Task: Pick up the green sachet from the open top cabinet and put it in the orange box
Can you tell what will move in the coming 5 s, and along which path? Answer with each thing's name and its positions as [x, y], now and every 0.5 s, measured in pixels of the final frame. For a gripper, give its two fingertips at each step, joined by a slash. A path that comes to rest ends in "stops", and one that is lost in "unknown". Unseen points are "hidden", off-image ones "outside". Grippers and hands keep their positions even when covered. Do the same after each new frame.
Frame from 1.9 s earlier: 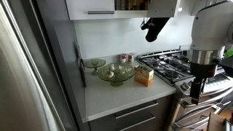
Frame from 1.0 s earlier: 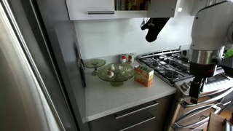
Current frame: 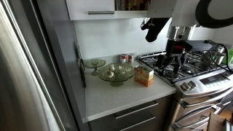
white cabinet door: [163, 7] [163, 7] [163, 7] [163, 7] [163, 7] [163, 7] [163, 7] [163, 7] [165, 7] [168, 7] [168, 7]
gripper: [174, 73]/[161, 75] [164, 65]/[149, 64] [152, 49]/[137, 43] [149, 46]/[135, 39] [143, 28]/[134, 17] [136, 17]/[131, 6] [131, 16]/[128, 4] [132, 15]/[129, 3] [132, 13]/[130, 2] [129, 16]/[126, 5] [129, 18]/[126, 8]

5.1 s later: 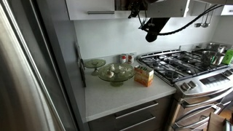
green sachet: [128, 7] [128, 7] [128, 7] [128, 7] [127, 7] [128, 12] [128, 17] [132, 27] [136, 40] [146, 61] [150, 67]
gripper: [129, 18]/[126, 8] [129, 16]/[127, 10] [129, 13]/[128, 10] [129, 10]/[129, 10] [129, 4]/[129, 4] outside [129, 16]/[129, 16] [134, 30]/[134, 29] [137, 39]/[137, 39] [148, 59]/[148, 59] [151, 64]/[151, 64]

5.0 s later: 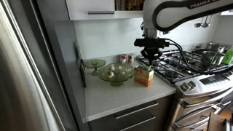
green sachet: [150, 67] [147, 66] [145, 67] [148, 69] [149, 68] [149, 68] [148, 70] [147, 71] [146, 70] stops
gripper: [151, 64]/[151, 64] [149, 62]/[149, 62] [146, 64]/[146, 64] [149, 66]/[149, 66] [150, 64]/[150, 64] [150, 65]/[150, 65] [149, 68]/[149, 68] [149, 70]/[149, 70] [149, 70]/[149, 70] [151, 70]/[147, 69] [154, 66]/[144, 65]

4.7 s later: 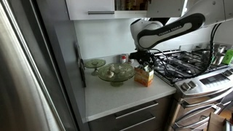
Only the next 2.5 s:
gripper: [152, 69]/[146, 68] [155, 64]/[144, 63] [156, 61]/[144, 58] [164, 59]/[149, 55] [170, 59]/[154, 57] [170, 60]/[155, 61]

